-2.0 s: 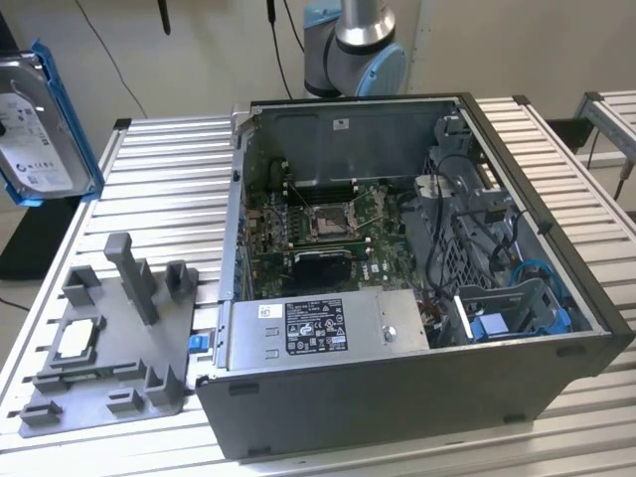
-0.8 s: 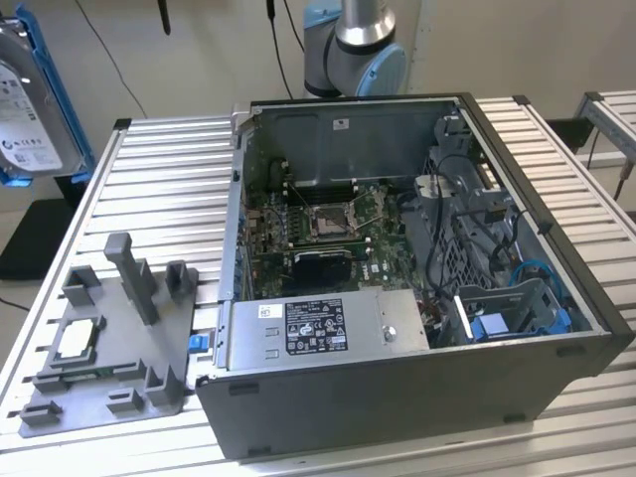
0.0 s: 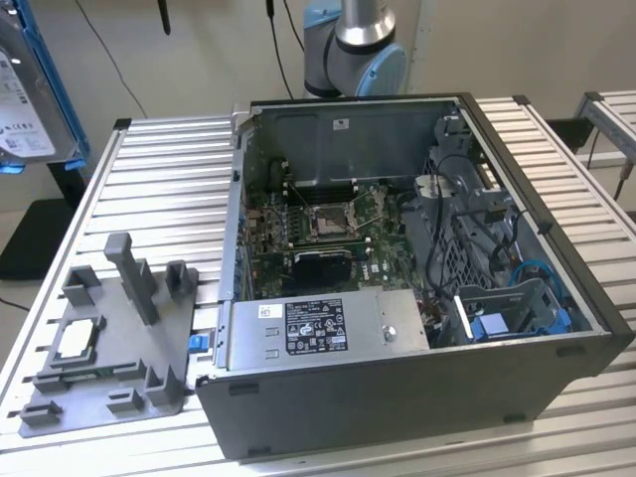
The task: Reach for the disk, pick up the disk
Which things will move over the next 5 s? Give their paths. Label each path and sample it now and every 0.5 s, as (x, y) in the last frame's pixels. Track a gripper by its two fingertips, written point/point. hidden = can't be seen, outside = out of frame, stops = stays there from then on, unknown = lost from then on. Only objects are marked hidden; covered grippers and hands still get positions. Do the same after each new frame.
hard disk in blue caddy: (9, 91) (4, 79) (2, 69) (1, 58) (1, 51) (2, 50) (3, 50) (6, 49) (10, 49) (14, 49) (20, 48)

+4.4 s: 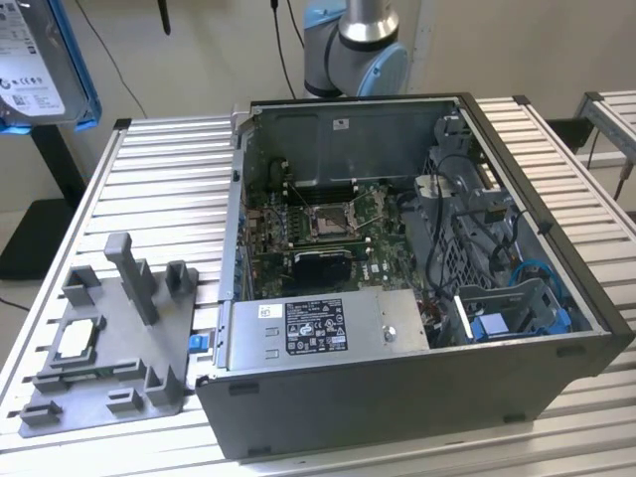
hard disk in blue caddy: (13, 49) (19, 48) (27, 47) (37, 47) (47, 46) (58, 46) (67, 45) (79, 44) (93, 43) (106, 43) (117, 42)
robot gripper: outside outside outside (3, 36)/(14, 26) (14, 35)/(25, 25) (25, 34)/(36, 24) (35, 34)/(46, 24) (49, 33)/(59, 23) (63, 32)/(73, 22) (78, 32)/(86, 22) (89, 31)/(97, 21)

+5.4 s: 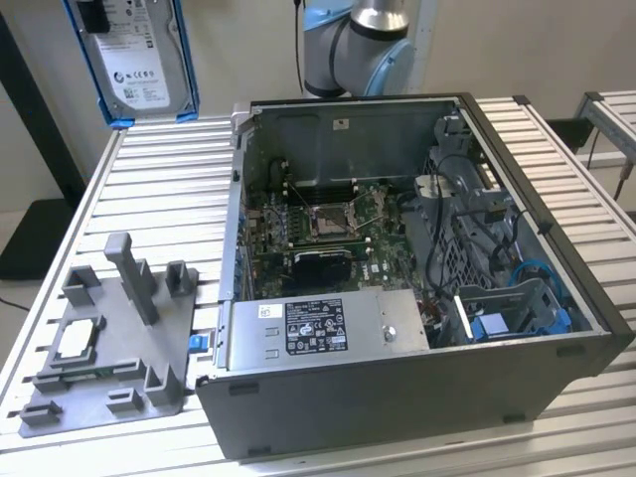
hard disk in blue caddy: (125, 42) (135, 41) (145, 40) (156, 40) (167, 39) (178, 39) (190, 39) (204, 38) (218, 38) (231, 37) (243, 37)
robot gripper: (97, 31)/(105, 21) (108, 30)/(116, 21) (119, 30)/(126, 20) (129, 30)/(136, 20) (141, 29)/(148, 19) (153, 29)/(159, 19) (165, 28)/(171, 18) (179, 28)/(184, 18) (193, 27)/(198, 17) (206, 26)/(210, 16) (218, 26)/(222, 16)

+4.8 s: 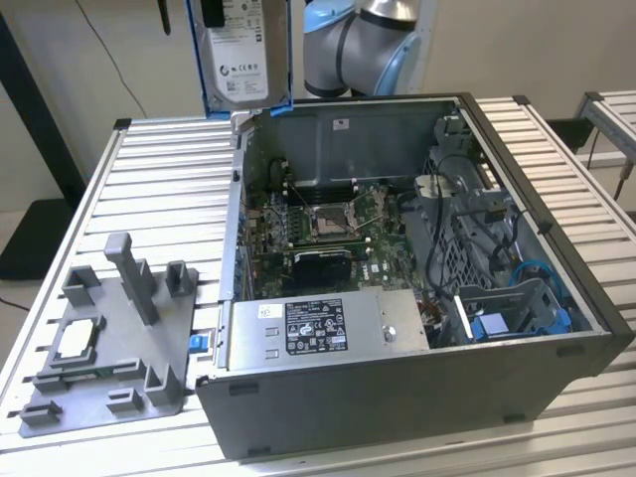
hard disk in blue caddy: (238, 37) (250, 36) (261, 36) (272, 35) (283, 35) (293, 35) (303, 34) (314, 34) (324, 33) (334, 33) (347, 32)
robot gripper: (214, 26)/(218, 16) (225, 25)/(228, 15) (236, 25)/(239, 15) (248, 24)/(251, 14) (259, 23)/(261, 13) (269, 23)/(271, 13) (280, 23)/(282, 13) (291, 22)/(292, 12) (302, 22)/(302, 12) (312, 21)/(312, 11) (325, 21)/(325, 11)

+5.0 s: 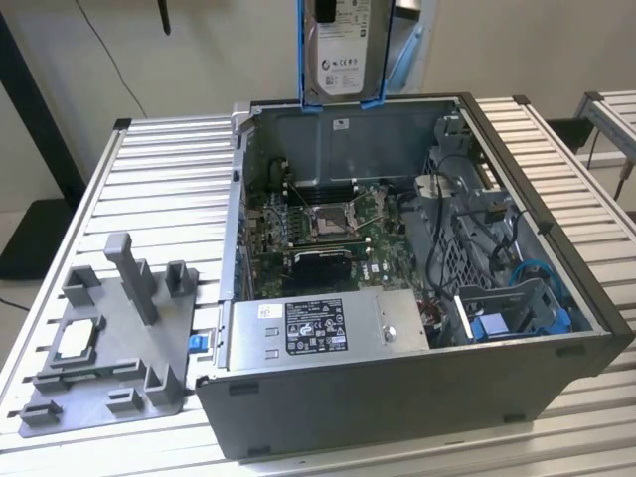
hard disk in blue caddy: (347, 32) (368, 31) (387, 30) (403, 30) (419, 29) (434, 29) (449, 28) (459, 27) (467, 27) (473, 27) (475, 28)
robot gripper: (325, 21)/(325, 11) (347, 20)/(346, 10) (366, 20)/(365, 10) (384, 19)/(382, 9) (399, 18)/(397, 8) (415, 18)/(412, 8) (431, 17)/(427, 7) (441, 17)/(437, 7) (449, 17)/(444, 7) (456, 16)/(451, 6) (458, 17)/(453, 7)

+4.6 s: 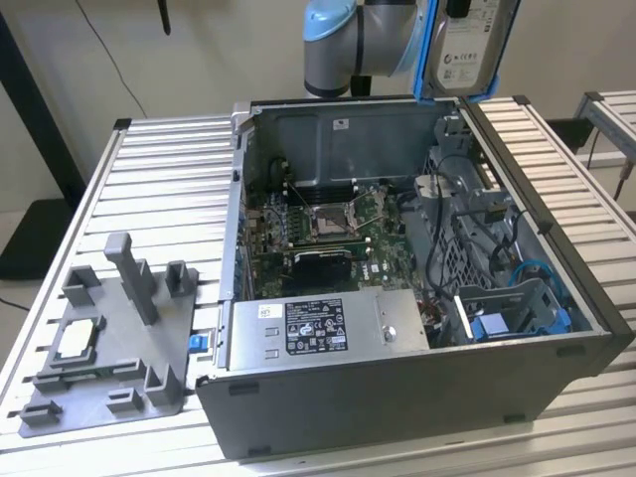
hard disk in blue caddy: (474, 27) (475, 28) (476, 29) (477, 30) (480, 34) (484, 39) (487, 44) (491, 50) (496, 57) (501, 64) (507, 72)
robot gripper: (457, 16)/(452, 6) (458, 17)/(453, 7) (459, 18)/(454, 8) (460, 19)/(455, 9) (463, 23)/(458, 13) (467, 28)/(462, 17) (471, 33)/(466, 22) (475, 38)/(469, 27) (481, 44)/(475, 33) (487, 51)/(480, 40) (493, 58)/(486, 46)

